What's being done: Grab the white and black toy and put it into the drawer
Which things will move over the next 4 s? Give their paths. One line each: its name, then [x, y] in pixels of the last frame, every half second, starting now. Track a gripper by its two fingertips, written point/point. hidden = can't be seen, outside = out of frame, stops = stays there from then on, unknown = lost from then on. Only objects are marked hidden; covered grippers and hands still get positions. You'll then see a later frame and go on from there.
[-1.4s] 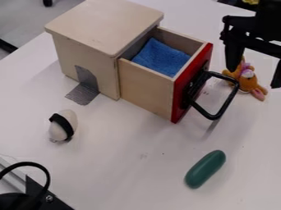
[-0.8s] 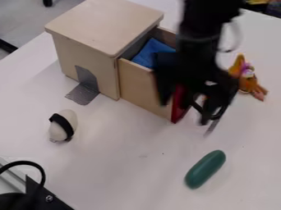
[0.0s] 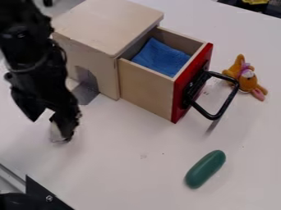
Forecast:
white and black toy sushi: [63, 125] [63, 125] [63, 125] [63, 125] [61, 125] [62, 122] [67, 104] [127, 56] [163, 37]
black robot gripper: [34, 121]/[67, 138] [34, 123]/[67, 139] [35, 125]/[67, 140] [36, 127]/[67, 141] [39, 135]/[66, 146] [46, 135]/[66, 143] [53, 119]/[73, 126] [113, 70]/[133, 77] [148, 50]/[169, 56]

